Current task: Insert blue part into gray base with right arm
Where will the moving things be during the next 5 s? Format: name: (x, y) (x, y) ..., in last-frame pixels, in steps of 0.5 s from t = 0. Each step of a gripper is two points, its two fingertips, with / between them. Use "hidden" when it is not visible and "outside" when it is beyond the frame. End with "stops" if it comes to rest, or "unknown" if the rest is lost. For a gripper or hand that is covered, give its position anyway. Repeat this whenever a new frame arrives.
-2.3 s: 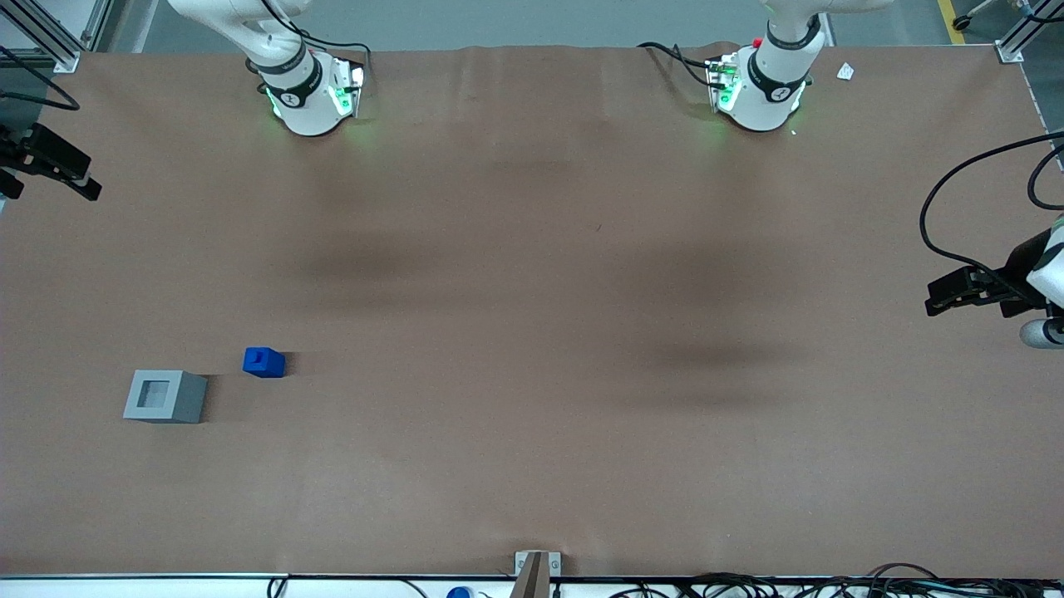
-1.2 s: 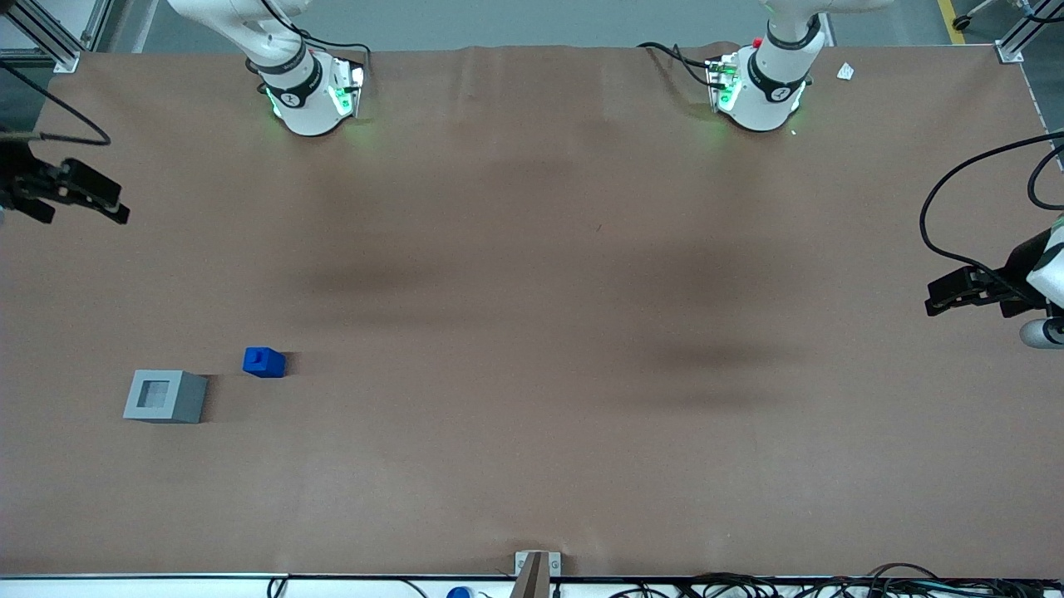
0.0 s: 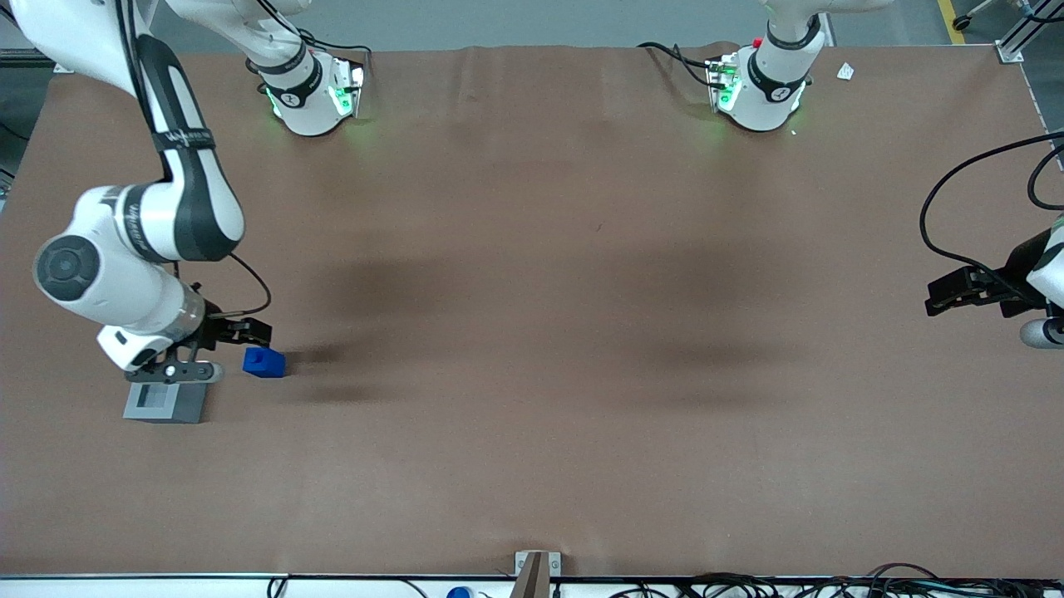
blue part: (263, 362) (263, 362) (263, 362) (262, 362) (243, 369) (224, 375) (203, 382) (186, 385) (170, 385) (151, 387) (135, 386)
gripper: (219, 345)/(268, 343) (235, 359)/(280, 358) (239, 361)/(279, 361) (249, 362)/(280, 362) (250, 363)/(274, 363) (235, 371)/(259, 372) (186, 378)/(212, 380) (165, 386)/(192, 388) (154, 381)/(181, 383) (130, 385)/(157, 387) (118, 382)/(146, 384)

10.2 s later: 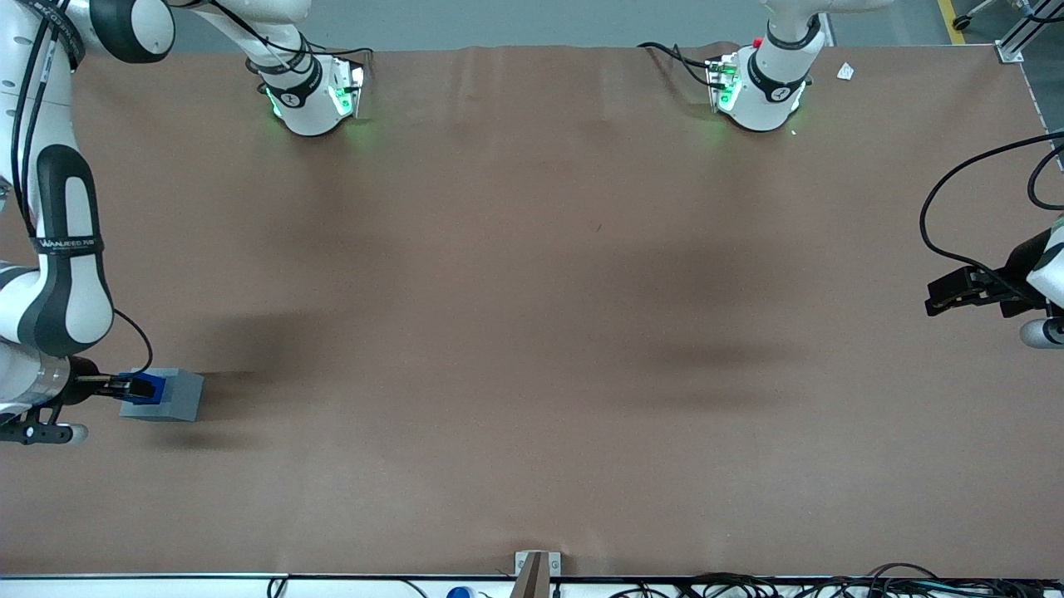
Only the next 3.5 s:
gripper: (122, 390)/(154, 392) (111, 391)/(157, 394) (61, 369)/(113, 371) (35, 321)/(94, 321) (50, 258)/(112, 259) (78, 193)/(139, 194) (82, 162)/(146, 161) (50, 172)/(119, 168)

